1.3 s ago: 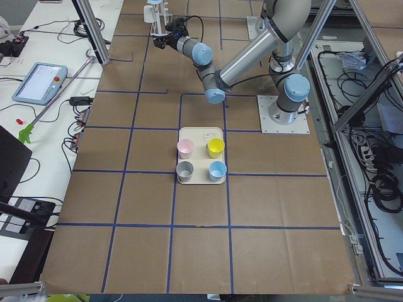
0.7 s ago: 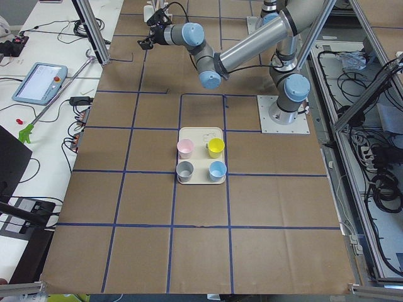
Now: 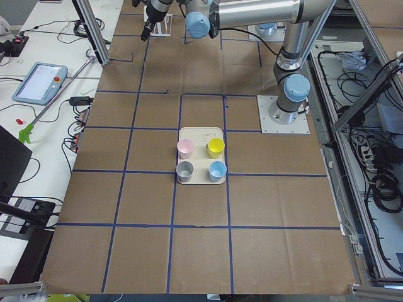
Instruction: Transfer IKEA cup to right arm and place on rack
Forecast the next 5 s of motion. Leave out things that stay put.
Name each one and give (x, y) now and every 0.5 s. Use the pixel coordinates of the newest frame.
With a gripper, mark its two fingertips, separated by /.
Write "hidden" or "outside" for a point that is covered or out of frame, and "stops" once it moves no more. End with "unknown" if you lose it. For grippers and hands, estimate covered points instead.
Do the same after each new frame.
robot's left gripper: (145, 40)/(151, 26) (177, 48)/(180, 34) (189, 54)/(190, 41) (190, 56)/(190, 43) (189, 56)/(189, 43) (189, 56)/(188, 43) (187, 53)/(187, 41) stops

